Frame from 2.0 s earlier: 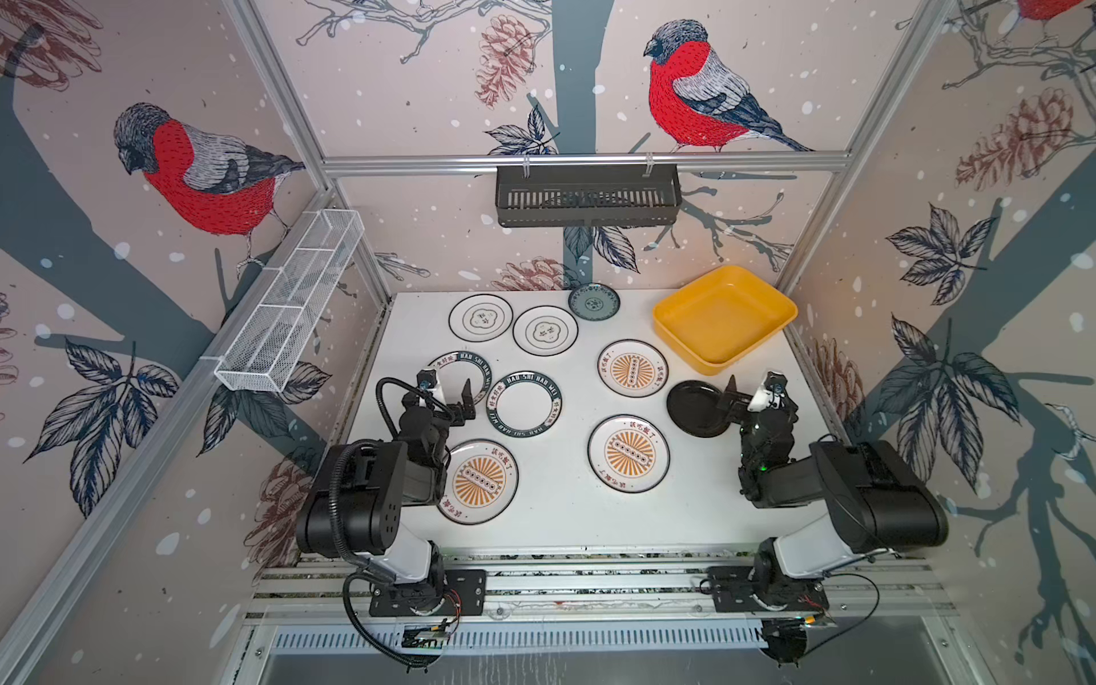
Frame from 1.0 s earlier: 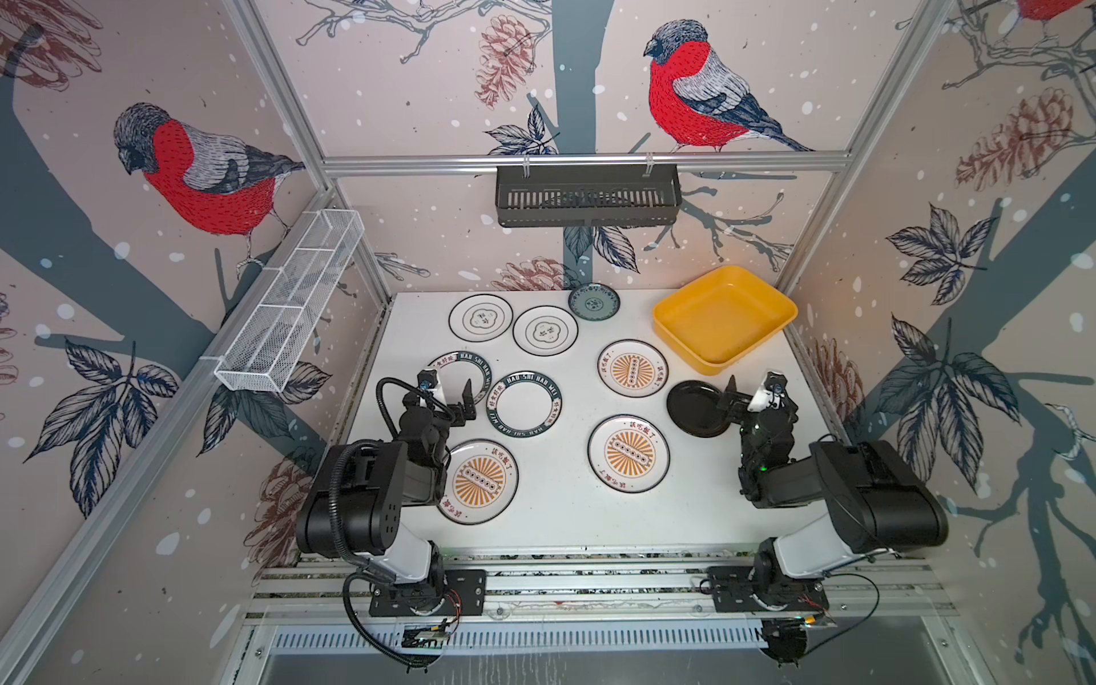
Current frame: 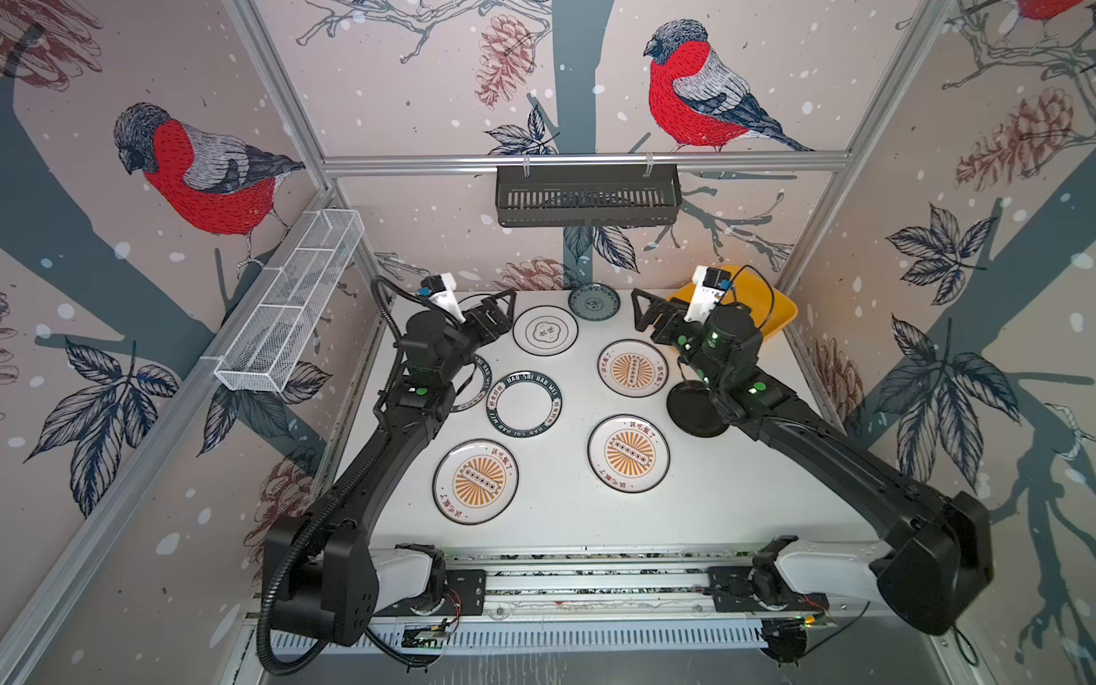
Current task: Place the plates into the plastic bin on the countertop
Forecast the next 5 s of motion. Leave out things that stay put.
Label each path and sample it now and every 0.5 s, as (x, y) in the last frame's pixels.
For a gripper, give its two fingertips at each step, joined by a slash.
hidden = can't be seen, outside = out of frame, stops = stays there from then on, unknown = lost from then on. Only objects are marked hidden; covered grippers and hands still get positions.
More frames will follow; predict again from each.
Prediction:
white plate with orange sunburst: (628, 454) (628, 454) (628, 454) (628, 454) (628, 454) (627, 454) (625, 453) (631, 438) (640, 398) (679, 352) (716, 318)
robot's left gripper: (486, 306)/(513, 292) (510, 302)/(531, 290) (548, 338)/(577, 340) (557, 364)/(585, 366) (553, 360)/(582, 355) (552, 353)/(581, 347) (555, 354)/(583, 348) (552, 358)/(579, 352) (567, 369)/(591, 364) (607, 360)/(629, 359) (627, 343)/(650, 343)
robot's right gripper: (634, 292)/(667, 300) (643, 304)/(669, 319) (654, 391)/(681, 410) (655, 440)/(680, 458) (654, 454)/(669, 461) (659, 457)/(664, 459) (663, 453)/(664, 453) (666, 436)/(666, 436) (676, 399)/(677, 399) (716, 365)/(717, 365) (748, 335)/(748, 335)

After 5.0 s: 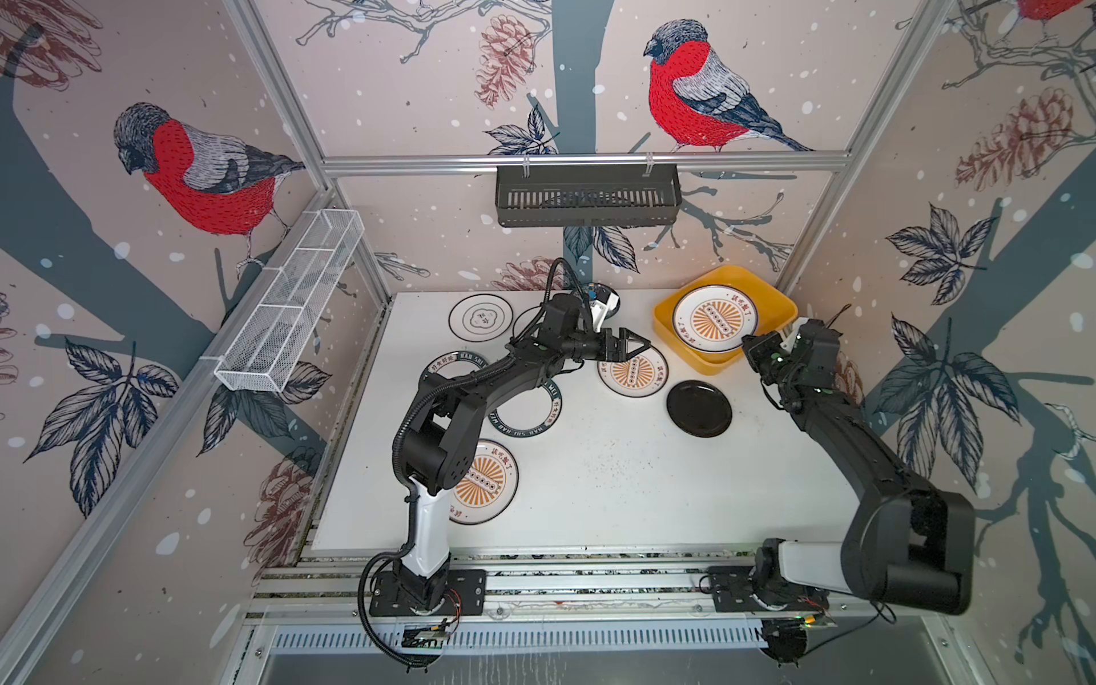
white plate with orange sunburst: (474, 481) (474, 481) (474, 481) (474, 481) (474, 481) (474, 481) (474, 481) (474, 481) (474, 481) (479, 479) (501, 475)
robot's left gripper: (627, 344)/(650, 344) (629, 326)/(653, 325) (629, 320)/(655, 320) (625, 323)/(652, 324) (613, 325)/(641, 325) (585, 326)/(613, 324) (529, 334)/(559, 326) (438, 410)/(467, 382) (428, 477)/(452, 440) (431, 492)/(455, 455) (463, 478)/(490, 448)
robot's right gripper: (746, 335)/(746, 336) (750, 327)/(751, 327) (745, 326)/(745, 327) (741, 327)/(742, 330) (743, 318)/(750, 332) (743, 303)/(757, 324) (694, 276)/(721, 295) (612, 304)/(641, 313) (589, 335)/(617, 338) (597, 342)/(626, 345) (610, 353)/(638, 356)

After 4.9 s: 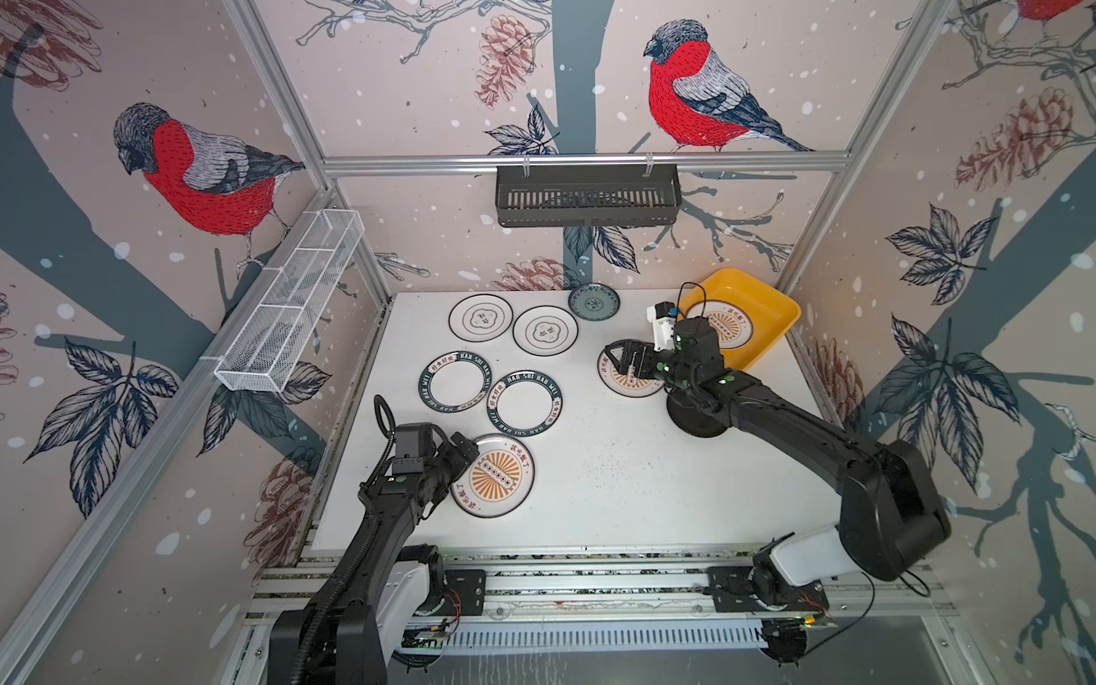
white plate with orange sunburst: (491, 474) (525, 476) (538, 475) (566, 467) (581, 462) (586, 452) (603, 405) (649, 344) (709, 332) (723, 328) (724, 322)
robot's left gripper: (451, 480)/(477, 448) (487, 481)/(513, 454) (500, 481)/(527, 455) (532, 471)/(559, 448) (548, 465)/(574, 444) (547, 460)/(575, 439) (551, 404)/(581, 392) (566, 364)/(597, 356) (603, 342)/(632, 336) (637, 307)/(664, 306) (643, 307)/(670, 310)
robot's right gripper: (606, 348)/(635, 351) (621, 376)/(648, 380) (600, 425)/(622, 426) (604, 447)/(622, 448) (609, 453)/(616, 454) (616, 447)/(617, 447) (635, 403)/(635, 403) (682, 355)/(682, 355) (739, 348)/(740, 349) (755, 343)/(755, 344) (748, 331)/(749, 331)

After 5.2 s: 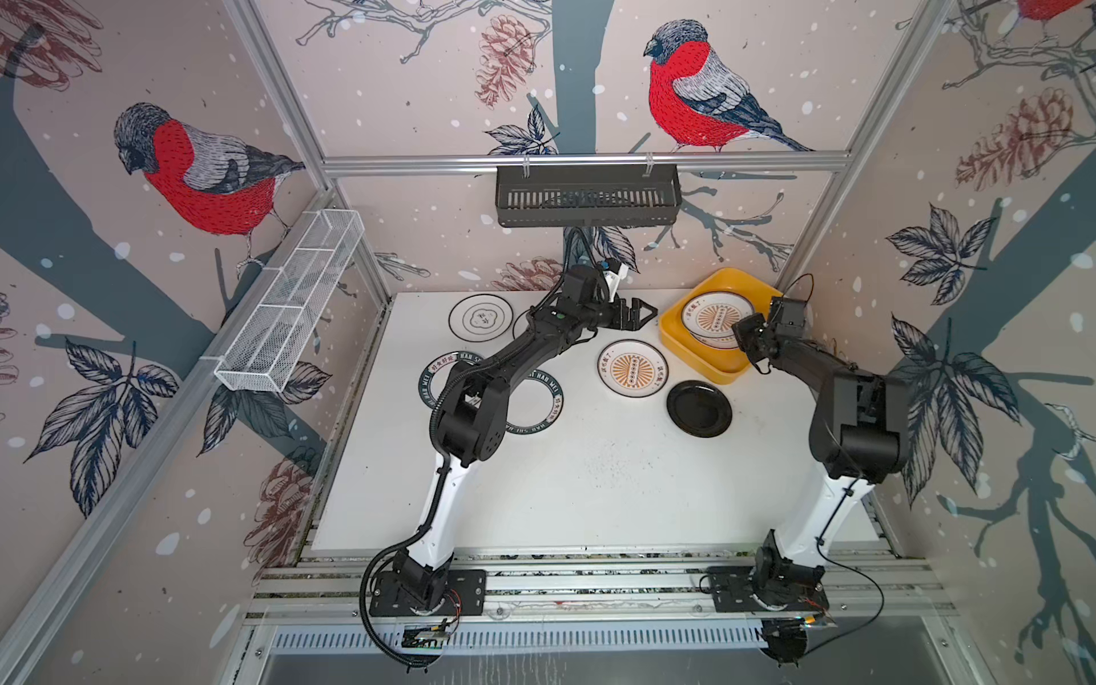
white plate with orange sunburst: (632, 368) (632, 368) (632, 368) (632, 368) (632, 368) (632, 368) (632, 368) (632, 368) (631, 368) (624, 365) (605, 354)
robot's left gripper: (630, 309)/(657, 312) (617, 305)/(643, 306) (611, 304)/(637, 305) (602, 307)/(630, 307) (577, 330)/(608, 326) (579, 359)/(604, 347) (589, 365)/(609, 355) (599, 369)/(613, 361) (601, 369)/(606, 366) (595, 365)/(596, 364) (572, 354)/(573, 353)
robot's right gripper: (740, 327)/(741, 328) (740, 329)/(740, 331) (739, 318)/(746, 335) (734, 303)/(751, 328) (705, 287)/(734, 311) (683, 328)/(711, 345) (684, 327)/(711, 346) (690, 327)/(718, 349) (699, 329)/(728, 353) (701, 336)/(730, 359) (662, 339)/(686, 354)

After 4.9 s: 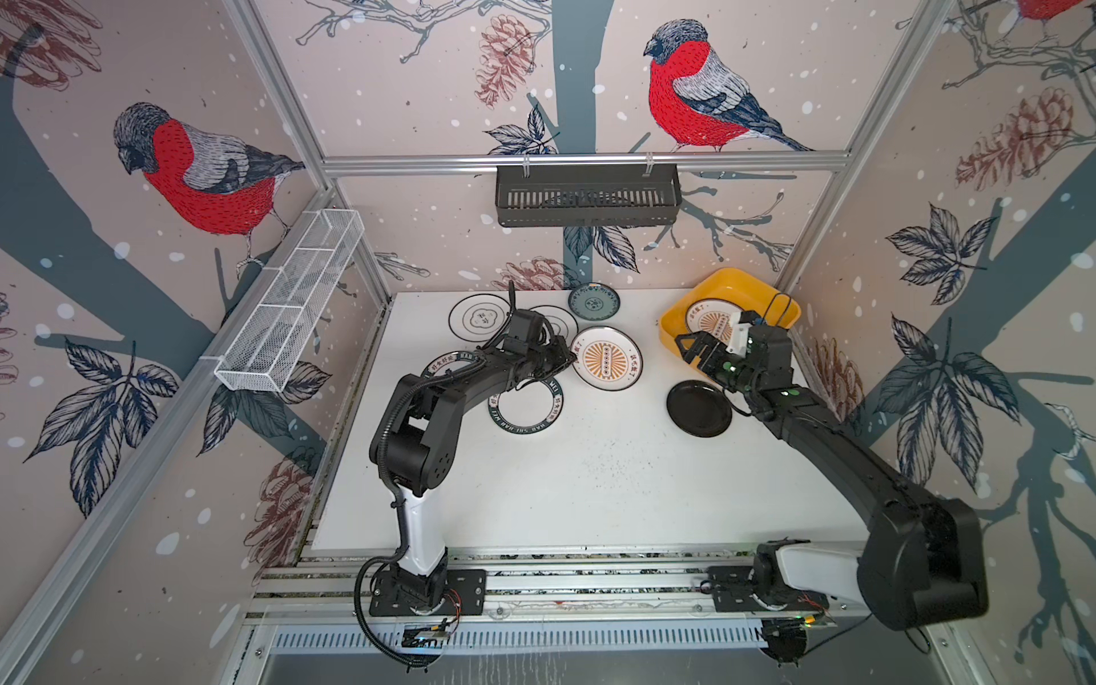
white plate with orange sunburst: (606, 358) (601, 336) (605, 328) (612, 328) (618, 327) (654, 323) (689, 321) (724, 319) stops
robot's left gripper: (575, 358)/(576, 357) (566, 339)/(567, 338) (568, 331)/(569, 331) (569, 333)/(570, 332) (559, 332)/(580, 315) (603, 330)/(625, 320) (633, 333)/(655, 330) (622, 328)/(649, 328) (604, 320)/(631, 318) (598, 320)/(626, 317) (580, 320)/(609, 316)
robot's right gripper: (677, 337)/(702, 355) (636, 331)/(653, 343) (626, 330)/(635, 338) (632, 333)/(632, 333) (646, 333)/(647, 333) (699, 326)/(700, 327) (742, 327)/(742, 328) (746, 324)/(747, 324) (741, 325)/(742, 326) (737, 317)/(747, 337) (731, 301)/(751, 330)

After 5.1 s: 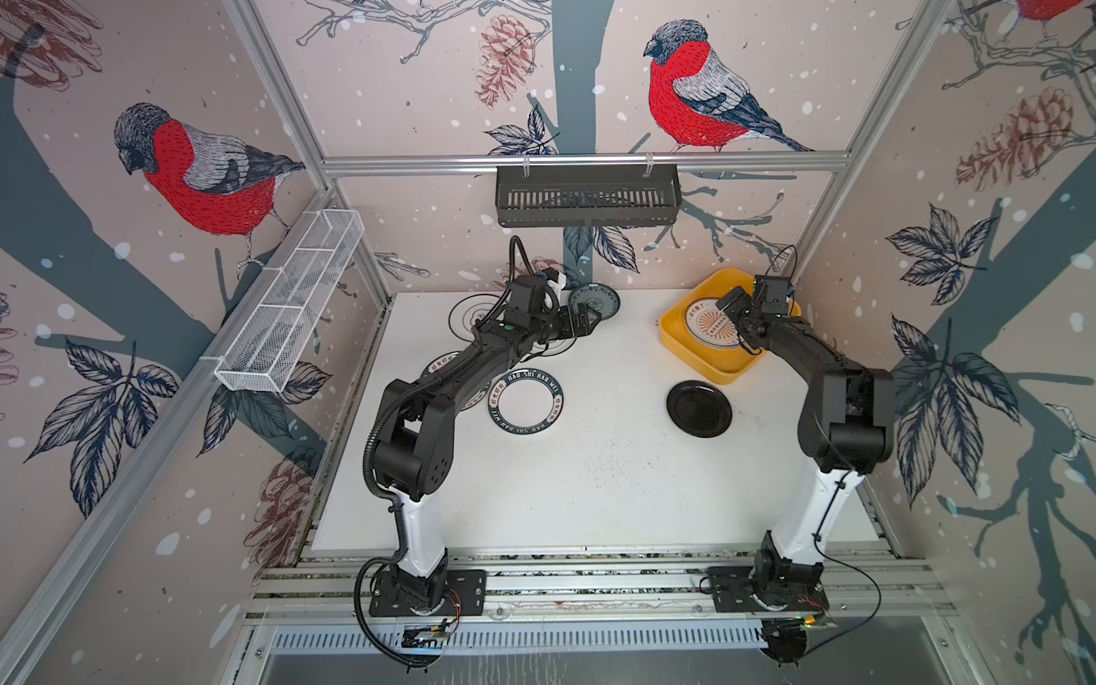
white plate with dark green rim: (526, 401) (526, 401) (526, 401) (526, 401) (526, 401) (534, 383) (542, 366) (563, 346) (618, 325) (637, 325) (642, 325)
robot's left gripper: (571, 322)/(601, 317) (529, 347)/(562, 337) (478, 405)/(507, 383) (480, 427)/(502, 406) (494, 421)/(509, 407) (504, 408)/(504, 407) (501, 388)/(502, 387) (525, 353)/(526, 352) (583, 332)/(584, 331) (603, 329)/(604, 328) (606, 330)/(607, 329)
robot's right gripper: (728, 297)/(750, 325) (692, 296)/(721, 318) (657, 331)/(686, 348) (601, 348)/(627, 356) (587, 345)/(610, 352) (591, 336)/(612, 344) (618, 334)/(639, 345) (661, 332)/(681, 344) (670, 340)/(684, 354) (668, 341)/(676, 350) (671, 340)/(671, 341)

